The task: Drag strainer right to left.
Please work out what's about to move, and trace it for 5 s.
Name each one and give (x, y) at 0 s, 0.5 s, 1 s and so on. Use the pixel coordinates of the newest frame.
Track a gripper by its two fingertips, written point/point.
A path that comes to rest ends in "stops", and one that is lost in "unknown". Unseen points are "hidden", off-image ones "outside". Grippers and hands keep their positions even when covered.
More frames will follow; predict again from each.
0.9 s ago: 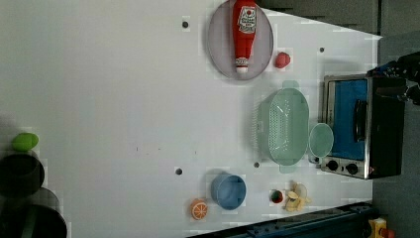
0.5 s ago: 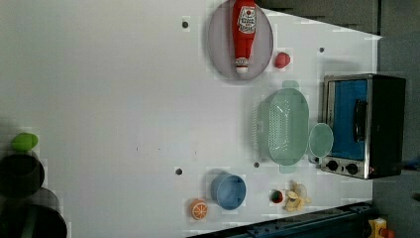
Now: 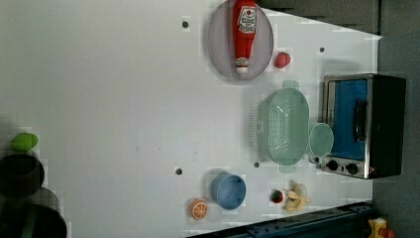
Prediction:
green oval strainer: (284, 126) (284, 126) (284, 126) (279, 125) (273, 124) (260, 124) (245, 127) (228, 127) (212, 124) (196, 121) (182, 122)
black robot gripper: outside (304, 126)/(319, 150) (276, 110)/(285, 136) (268, 110)/(273, 138) (259, 109)/(262, 140) (245, 109)/(247, 141) (228, 111)/(230, 145) (209, 110)/(212, 145) (190, 107)/(194, 141) (172, 104)/(175, 138) (161, 109)/(165, 144)

